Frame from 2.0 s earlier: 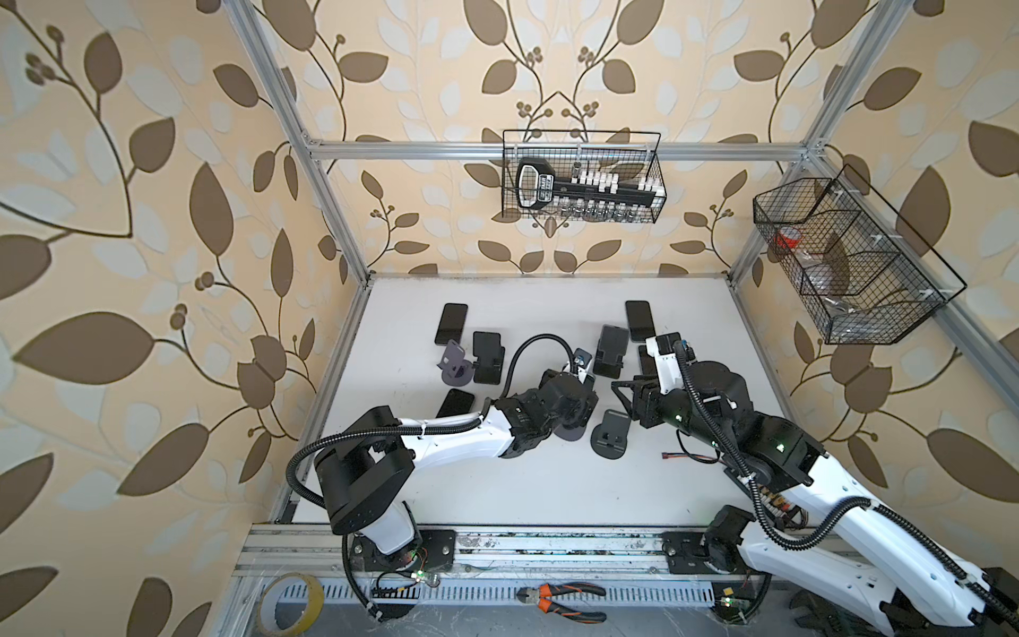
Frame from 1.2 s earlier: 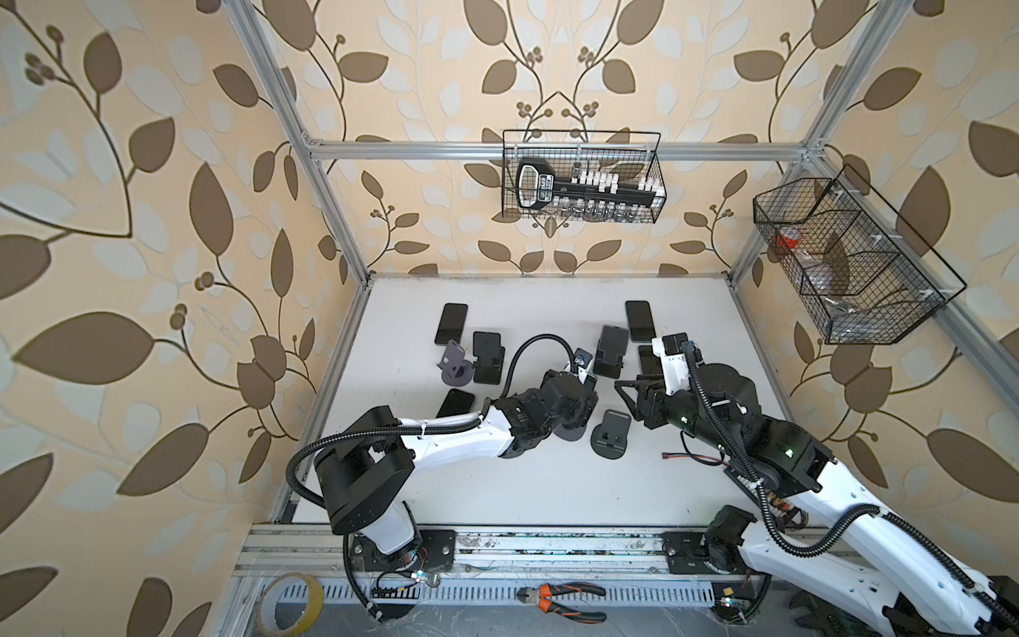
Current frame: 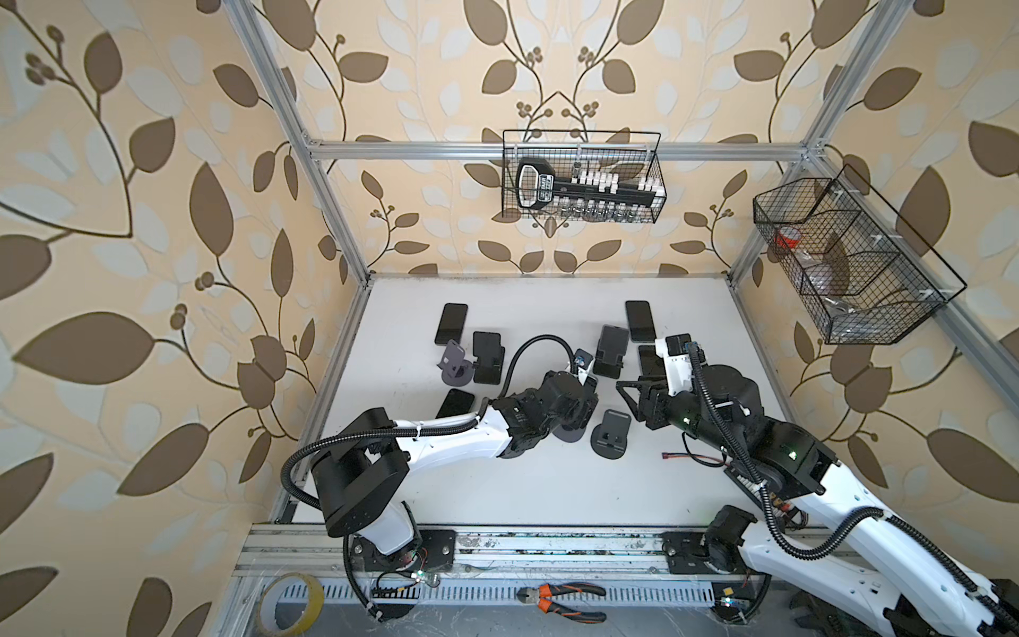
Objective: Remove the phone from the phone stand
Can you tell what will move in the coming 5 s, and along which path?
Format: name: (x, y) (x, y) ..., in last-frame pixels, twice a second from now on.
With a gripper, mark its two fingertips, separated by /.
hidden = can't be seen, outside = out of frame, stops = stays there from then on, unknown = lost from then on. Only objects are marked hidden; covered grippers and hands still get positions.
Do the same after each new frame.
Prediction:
black smartphone: (576, 403) (577, 400) (578, 398) (578, 395) (578, 392) (578, 389) (576, 382) (573, 372) (564, 358) (550, 339) (542, 328)
robot's left gripper: (567, 379)/(594, 396) (567, 378)/(595, 395) (569, 375)/(596, 392) (568, 370)/(596, 387) (565, 365)/(594, 383) (565, 365)/(593, 383) (564, 358)/(593, 376) (561, 348)/(592, 367) (546, 337)/(577, 355) (536, 310)/(565, 323) (530, 313)/(558, 324)
robot's right gripper: (618, 385)/(638, 381) (618, 385)/(638, 381) (617, 386)/(637, 382) (616, 386)/(635, 383) (610, 382)/(630, 378) (610, 382)/(629, 378) (612, 376)/(631, 372) (612, 362)/(632, 357) (612, 359)/(632, 354) (597, 354)/(620, 347) (591, 347)/(613, 339)

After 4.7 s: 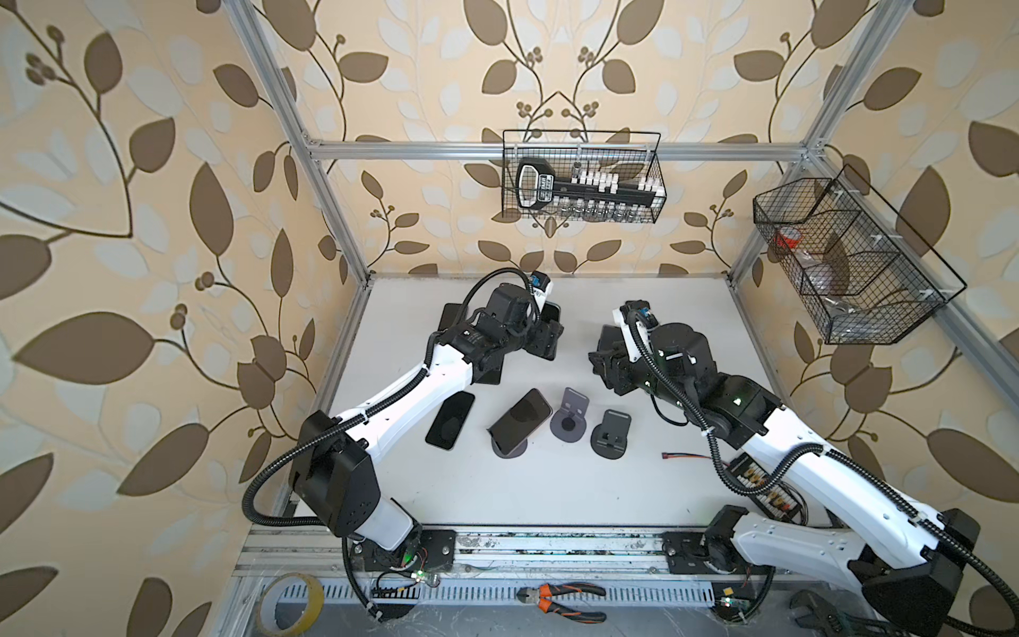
black smartphone: (545, 331) (541, 326) (542, 318) (539, 326) (538, 331) (536, 333) (533, 334) (530, 334) stops
robot's left gripper: (532, 317)/(559, 328) (529, 312)/(556, 322) (531, 302)/(557, 310) (529, 319)/(554, 327) (528, 321)/(552, 328) (528, 323)/(552, 329) (526, 325)/(550, 331) (521, 323)/(545, 329) (519, 320)/(543, 325) (516, 321)/(540, 325) (514, 327)/(536, 331)
robot's right gripper: (590, 355)/(613, 346) (592, 344)/(613, 336) (600, 329)/(620, 323) (583, 332)/(600, 328) (573, 342)/(588, 341) (569, 346)/(584, 347) (567, 348)/(581, 349) (562, 358)/(577, 359) stops

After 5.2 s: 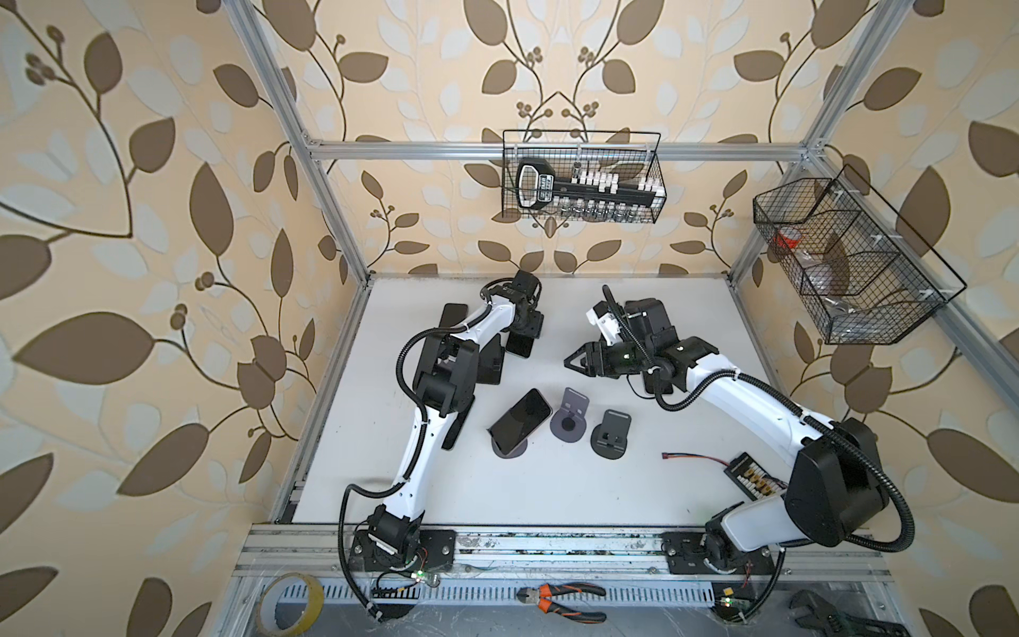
robot's left gripper: (514, 327)/(536, 331) (514, 325)/(539, 328) (514, 323)/(540, 327) (515, 310)/(542, 313) (517, 297)/(545, 300) (511, 286)/(541, 288) (498, 293)/(529, 296) (488, 299)/(521, 306) (474, 336)/(505, 357) (477, 383)/(502, 418) (482, 393)/(506, 424)
robot's right gripper: (565, 363)/(581, 363) (566, 366)/(581, 366) (566, 365)/(581, 365) (564, 368)/(581, 367) (565, 368)/(583, 366) (568, 365)/(587, 362) (554, 375)/(574, 369) (535, 402)/(557, 392) (530, 406)/(553, 395) (526, 416)/(549, 405) (527, 425)/(553, 413)

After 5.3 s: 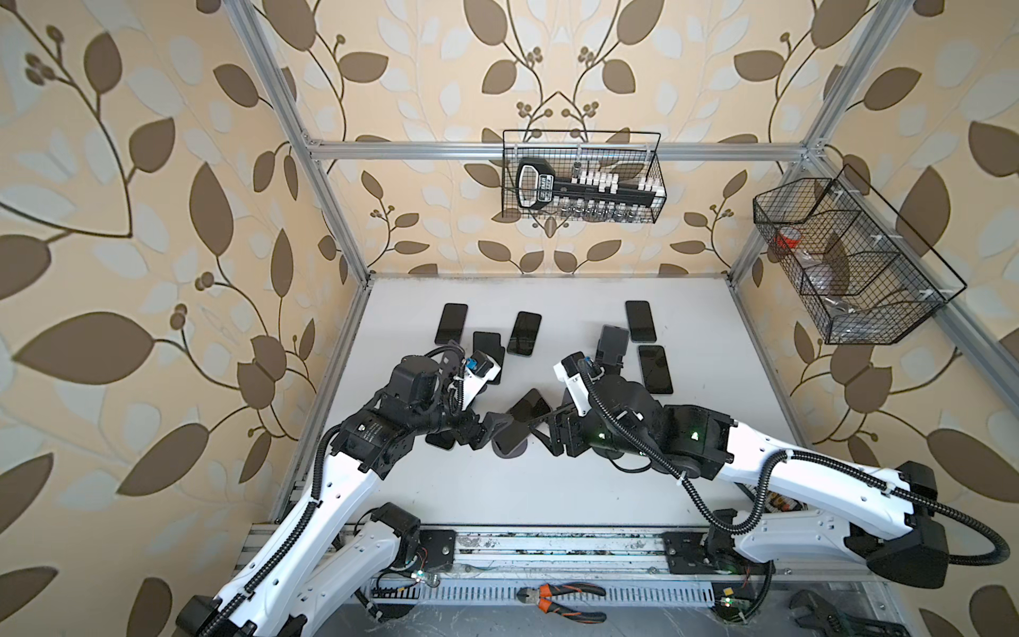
robot's left gripper: (487, 389)/(511, 419) (498, 396)/(520, 426) (513, 404)/(533, 437) stops
robot's right gripper: (529, 425)/(557, 413) (532, 426)/(560, 413) (544, 427)/(572, 414) (553, 427)/(582, 414) (555, 427)/(587, 414) stops

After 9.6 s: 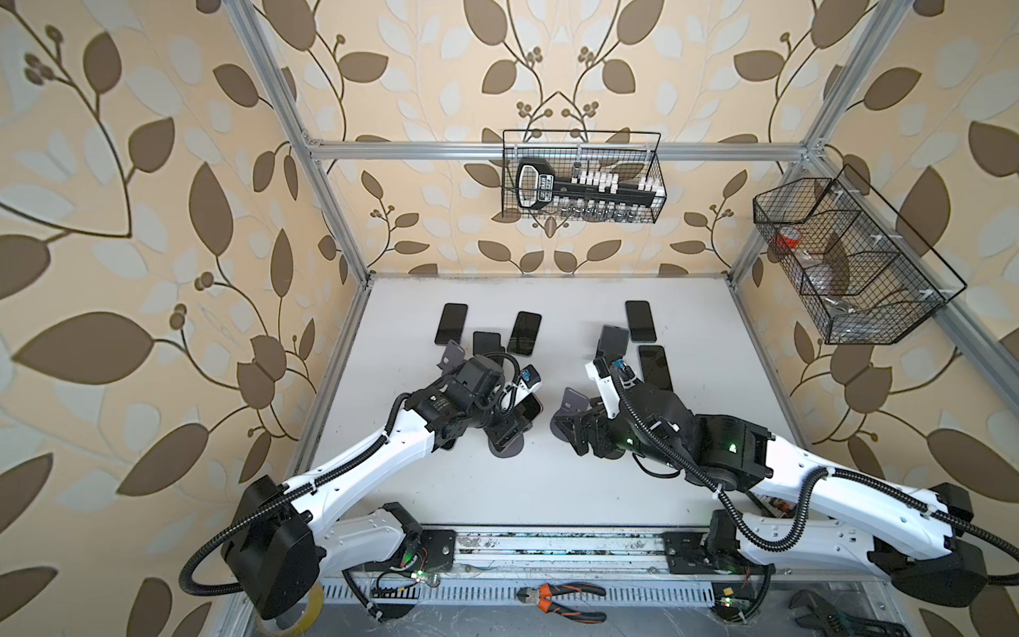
large glossy black smartphone: (513, 416) (513, 412) (509, 411) (512, 396) (517, 380) (531, 367) (540, 358) (544, 350) (551, 354) stops
robot's left gripper: (512, 400)/(529, 426) (512, 394)/(529, 420) (508, 393)/(527, 419) (508, 380)/(529, 405) (514, 357)/(536, 382) (527, 349)/(549, 372) (536, 336)/(558, 357) (538, 332)/(560, 350) (544, 337)/(567, 352) (550, 336)/(573, 348) (554, 340)/(577, 350)
robot's right gripper: (556, 420)/(590, 404) (553, 417)/(587, 401) (553, 416)/(586, 400) (556, 401)/(590, 384) (576, 376)/(612, 361) (595, 349)/(630, 342) (601, 342)/(633, 337) (607, 342)/(640, 339) (611, 345)/(643, 342) stops

